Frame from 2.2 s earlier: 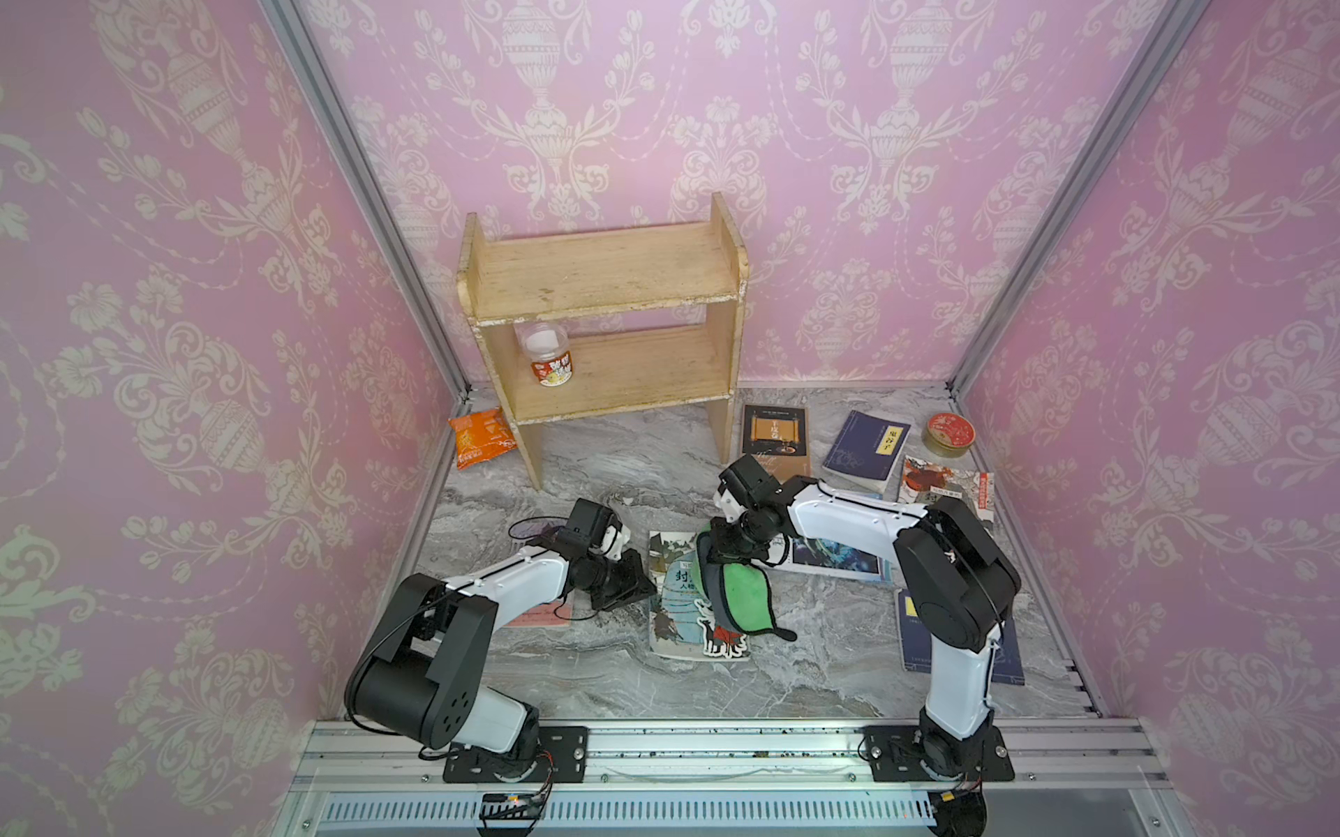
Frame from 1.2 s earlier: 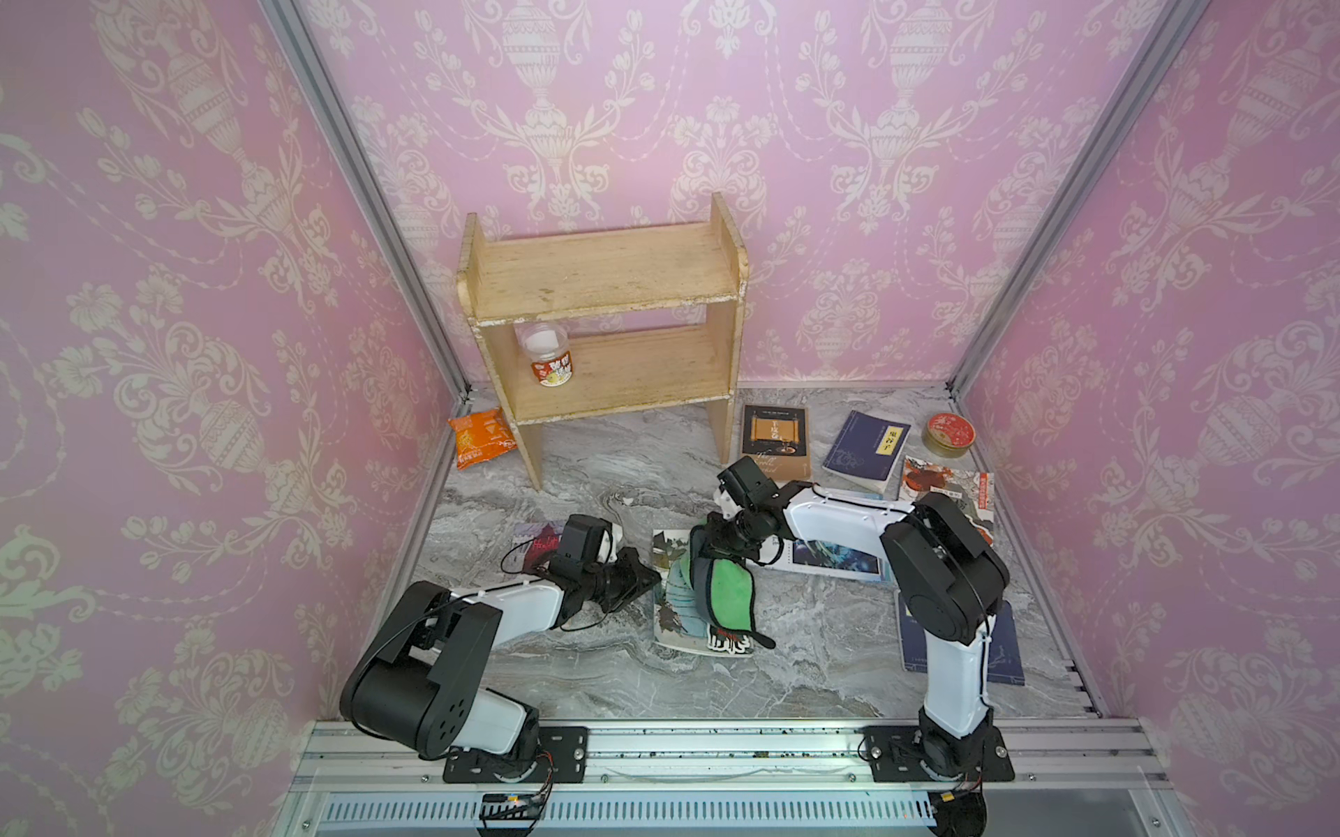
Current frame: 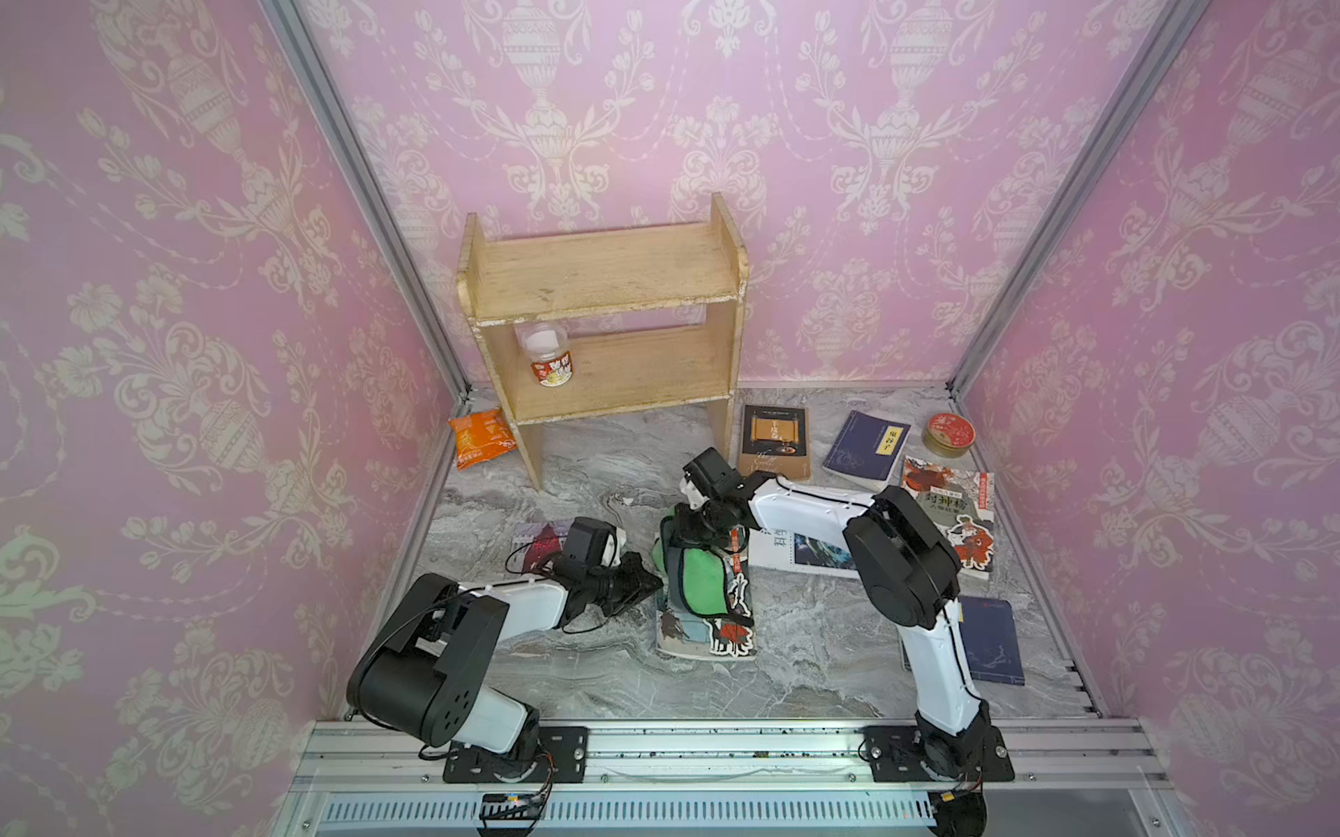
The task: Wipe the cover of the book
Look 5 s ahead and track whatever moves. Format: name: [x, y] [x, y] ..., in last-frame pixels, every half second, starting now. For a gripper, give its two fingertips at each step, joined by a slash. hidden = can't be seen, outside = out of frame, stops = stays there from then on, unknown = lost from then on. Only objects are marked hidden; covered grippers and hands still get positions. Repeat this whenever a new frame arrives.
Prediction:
green cloth with dark trim: [695, 573] [754, 586] [714, 601] [697, 636] [703, 659] [701, 665] [709, 655] [763, 649] [758, 650] [752, 610] [756, 588]
robot's right gripper: [672, 543]/[674, 544] [728, 551]/[731, 552] [695, 568]/[698, 569] [673, 602]/[676, 602] [708, 595]/[711, 594] [702, 610]/[704, 610] [682, 641]/[685, 640] [710, 616]/[713, 617] [749, 623]/[752, 623] [721, 575]/[724, 575] [729, 560]/[732, 560]

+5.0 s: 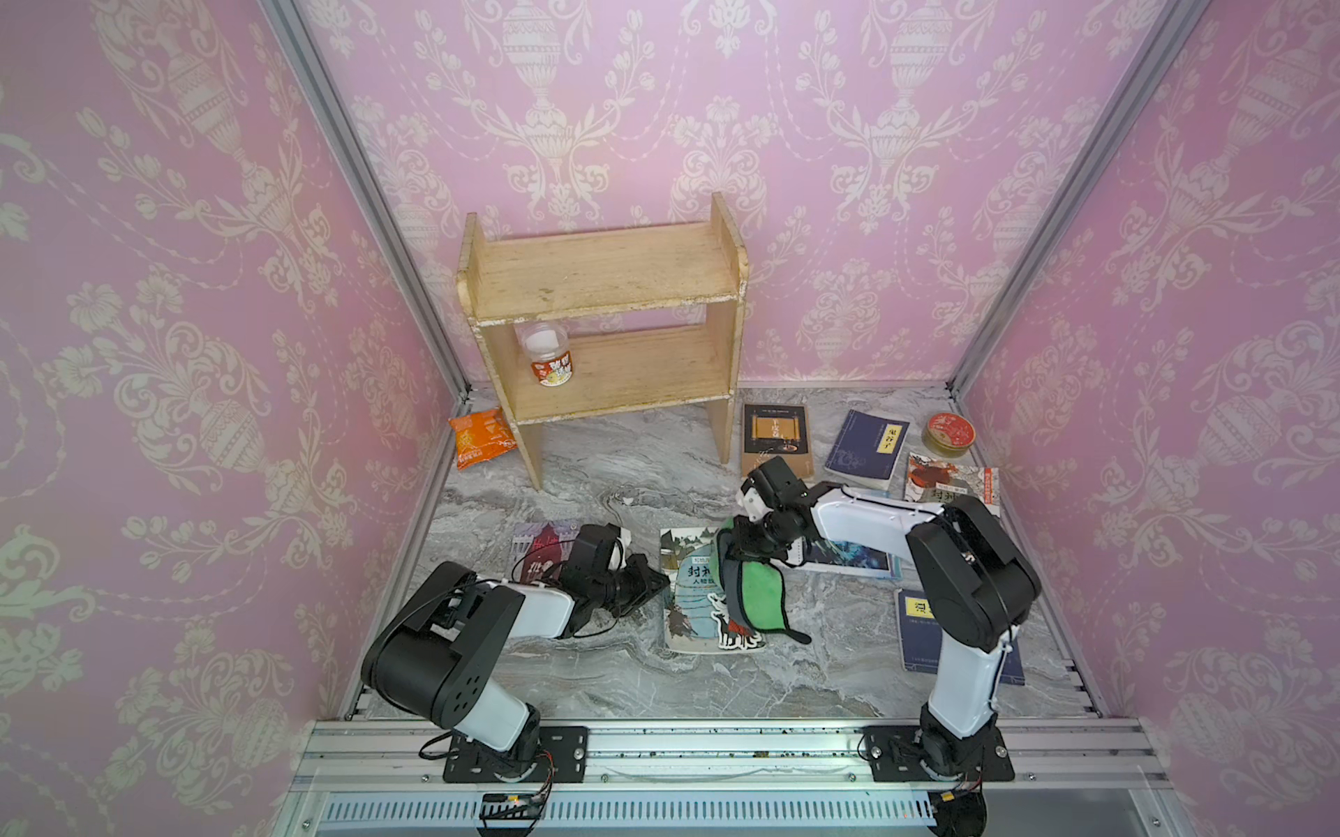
green cloth with dark trim: [756, 588] [779, 653] [770, 632] [752, 584] [752, 609] [752, 634] [763, 647] [778, 644] [764, 643] [745, 624] [727, 594]
teal illustrated book: [710, 590] [708, 582] [706, 573] [712, 578] [712, 585] [712, 592] [711, 594] [709, 590] [709, 590] [681, 578] [632, 559]
robot's left gripper: [667, 583]/[668, 582] [668, 580]/[669, 579] [669, 535]/[681, 522] [674, 534]/[675, 533] [678, 545]/[679, 544] [674, 547]/[675, 546] [679, 542]/[680, 542] [675, 552]/[689, 538] [672, 610]/[680, 601] [668, 604]/[669, 603] [599, 573]/[600, 573]
robot's right gripper: [729, 560]/[732, 560] [749, 618]/[751, 619] [742, 601]/[745, 602] [723, 558]/[726, 558] [688, 607]/[691, 607] [658, 590]/[660, 590] [746, 610]/[749, 611] [746, 609]/[749, 610] [737, 609]/[739, 610] [740, 601]/[742, 602] [699, 563]/[702, 563]

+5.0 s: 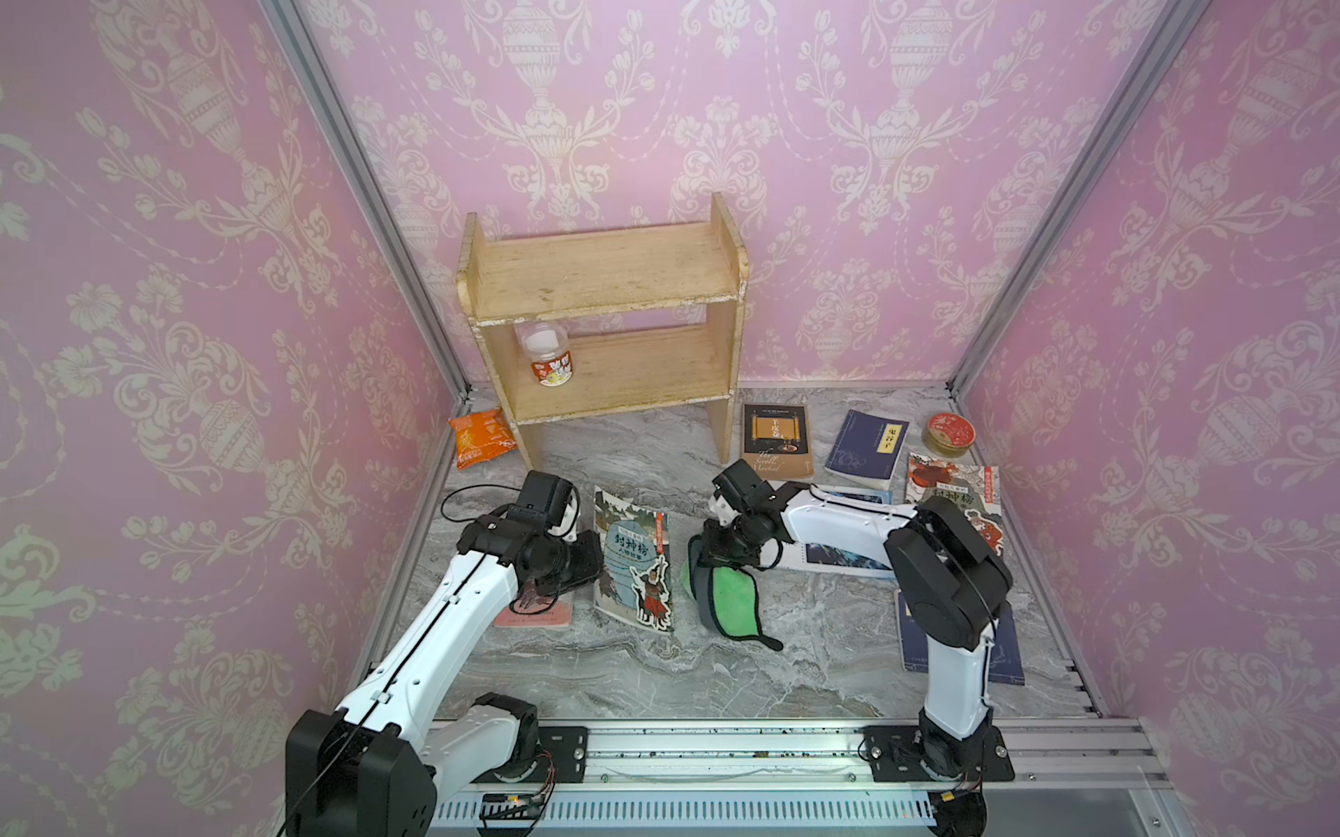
green cloth with dark trim: [727, 594] [662, 586] [643, 596] [634, 596] [720, 584] [829, 568] [887, 574] [850, 606] [844, 575] [842, 523] [837, 582]
teal illustrated book: [632, 559] [586, 569] [572, 561] [545, 570] stops
white book with blue swirl: [829, 529] [829, 529] [829, 529] [829, 529] [829, 529] [829, 529] [823, 531] [805, 537] [796, 540] [798, 542] [775, 571]
robot's left gripper: [599, 573]/[600, 573] [552, 579]/[554, 578] [543, 568]/[545, 567] [509, 566]/[566, 547] [579, 537]/[624, 517] [679, 515]/[720, 506] [732, 521]/[770, 508] [731, 557]/[771, 543] [707, 574]/[749, 560] [724, 594]/[768, 585] [714, 583]/[757, 569]
robot's right gripper: [699, 563]/[702, 563] [631, 560]/[634, 560] [611, 571]/[614, 572] [599, 572]/[602, 572] [649, 574]/[652, 575] [821, 524]/[824, 526] [908, 540]/[911, 543] [845, 559]/[847, 562] [825, 536]/[828, 538] [834, 495]/[837, 496] [823, 549]/[825, 550]

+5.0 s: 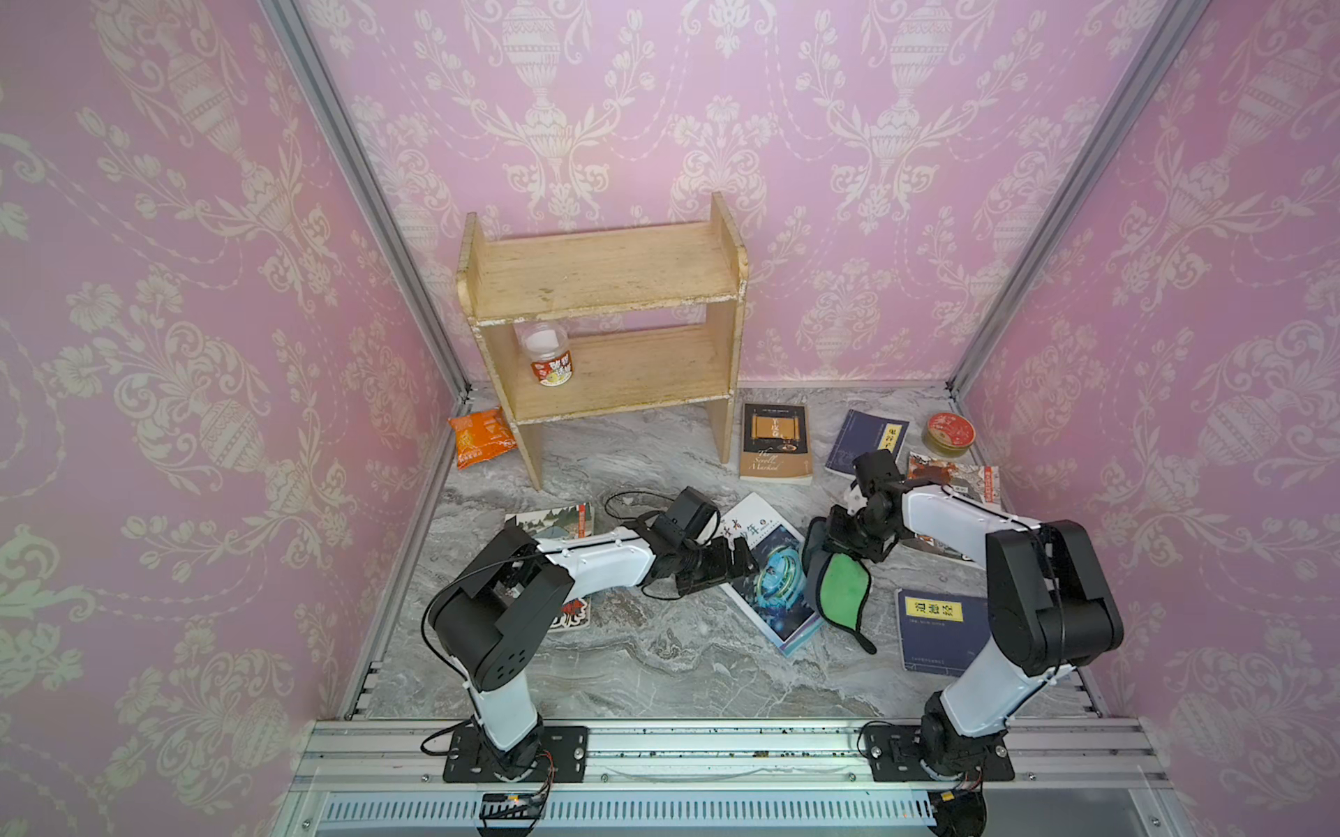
green cloth with dark trim: [837, 582] [826, 608] [830, 607] [808, 626] [793, 627] [787, 629] [785, 630] [773, 582] [720, 569] [723, 564] [729, 554]
white book with blue swirl: [775, 571] [760, 575] [757, 575] [735, 578] [716, 579] [710, 580] [708, 580] [743, 584] stops
robot's left gripper: [714, 583]/[757, 569] [693, 585]/[734, 569] [708, 604]/[746, 585] [705, 599]/[738, 580] [681, 597]/[694, 588] [674, 584]/[679, 580] [672, 582]/[674, 581] [703, 586]/[705, 585] stops
robot's right gripper: [823, 549]/[825, 550] [801, 588]/[804, 590] [819, 571]/[822, 573] [790, 587]/[793, 589] [777, 589]/[779, 591] [766, 592]/[768, 594] [769, 590]/[771, 592] [755, 547]/[758, 548] [702, 535]/[705, 535] [722, 527]/[725, 528] [750, 530]/[752, 532]

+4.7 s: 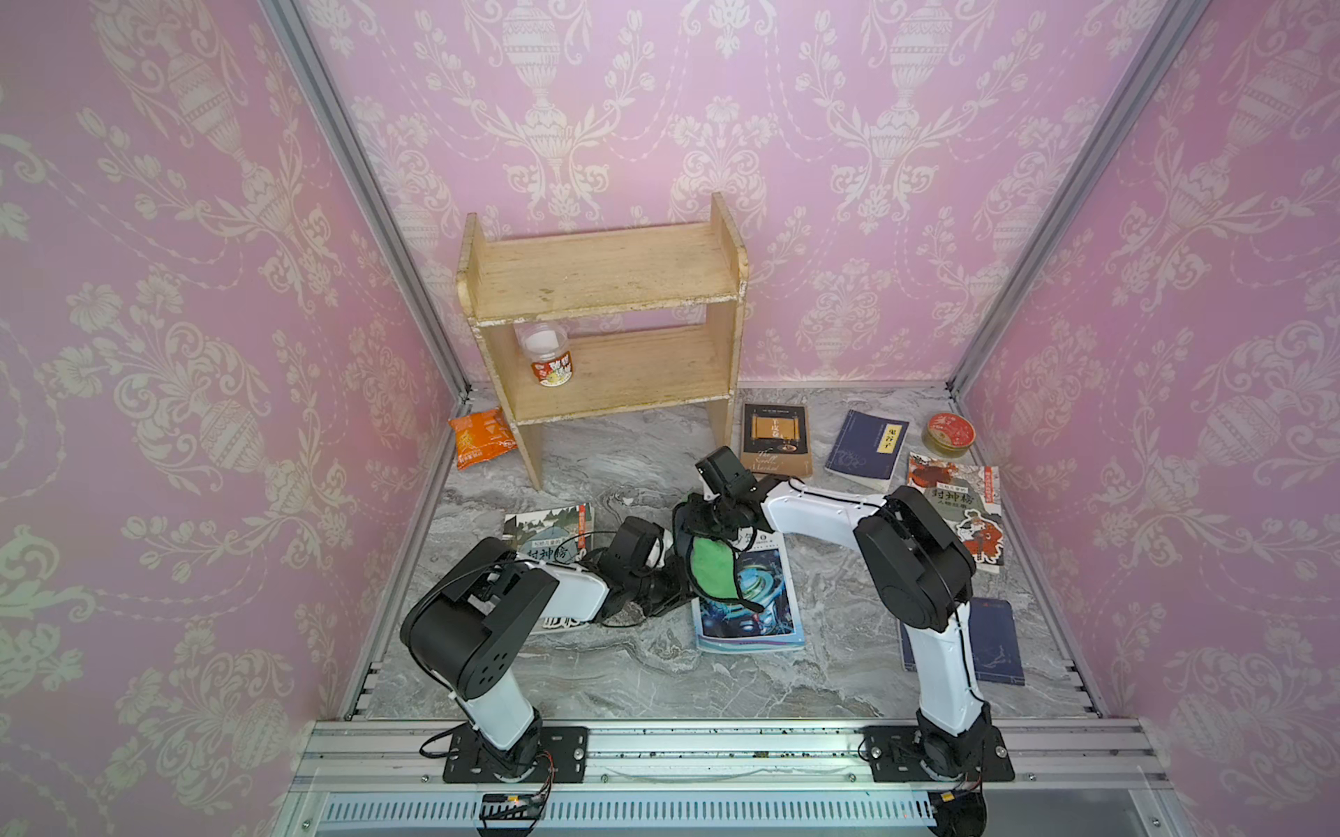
green cloth with dark trim: [708, 559] [739, 552] [761, 553] [725, 561] [763, 572] [765, 585] [793, 590] [806, 587] [797, 596] [787, 612] [791, 627]
robot's left gripper: [702, 593]/[704, 592] [705, 594]/[707, 593] [706, 595]/[708, 594] [708, 595]/[709, 594] [709, 596]/[710, 595] [710, 596]/[711, 595] [704, 582]/[718, 570] [704, 533]/[705, 532] [704, 533]/[706, 532] [700, 535]/[701, 534] [691, 530]/[692, 529]
robot's right gripper: [686, 527]/[689, 527] [757, 526]/[760, 527] [707, 525]/[710, 526] [724, 520]/[726, 521] [772, 537]/[774, 539] [701, 552]/[704, 553] [791, 553]/[793, 555] [790, 553]/[792, 554] [768, 523]/[771, 524] [779, 628]/[782, 629] [754, 538]/[757, 539]

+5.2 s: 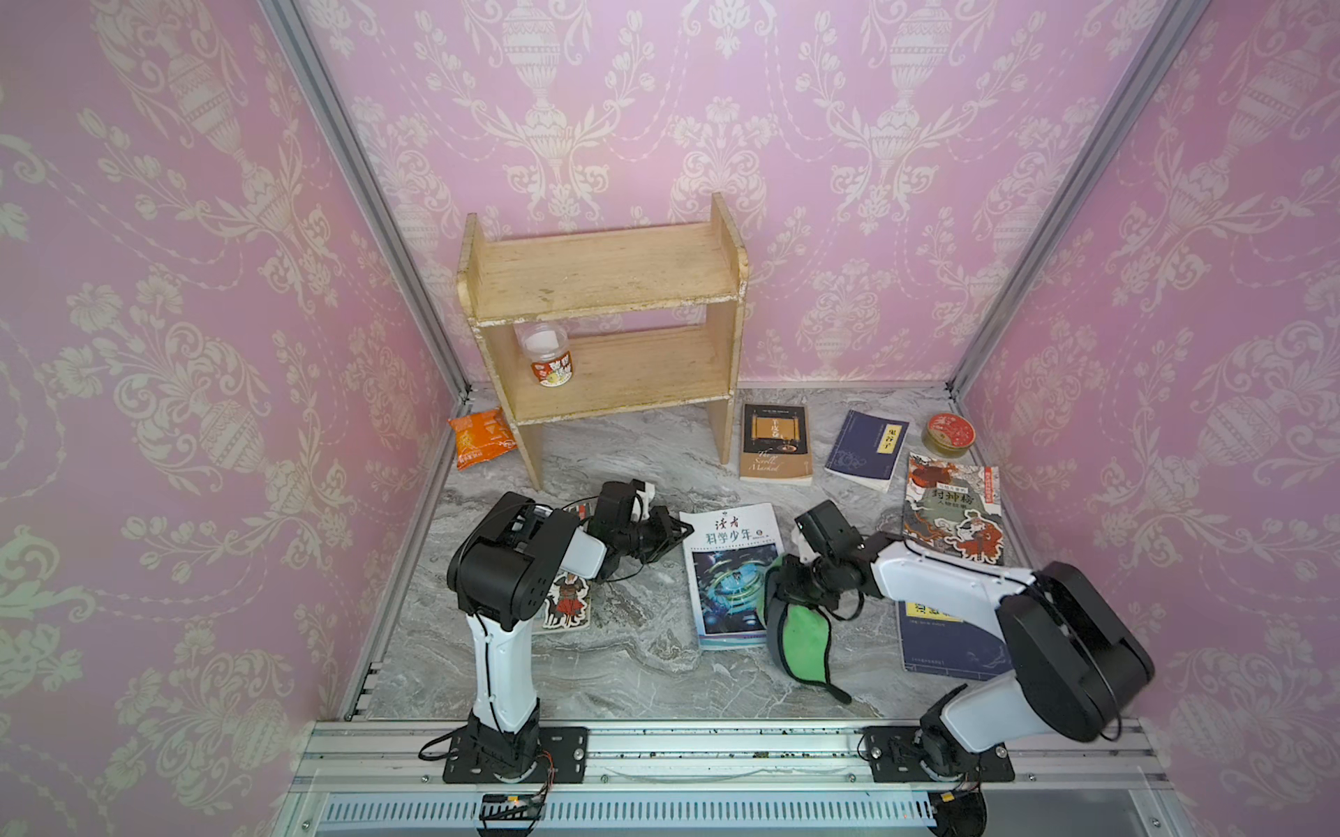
green cloth with dark trim: [798, 634] [789, 621] [764, 565] [796, 646] [761, 568] [767, 621] [748, 590] [748, 632] [746, 659] [754, 668] [762, 677]
robot's right gripper: [778, 598]/[781, 599] [768, 588]/[771, 590] [743, 538]/[746, 539] [770, 613]/[773, 614] [739, 552]/[741, 553] [733, 575]/[736, 576] [723, 620]/[726, 620] [709, 543]/[712, 543] [721, 617]/[724, 617] [703, 592]/[706, 591] [701, 643]/[704, 642]

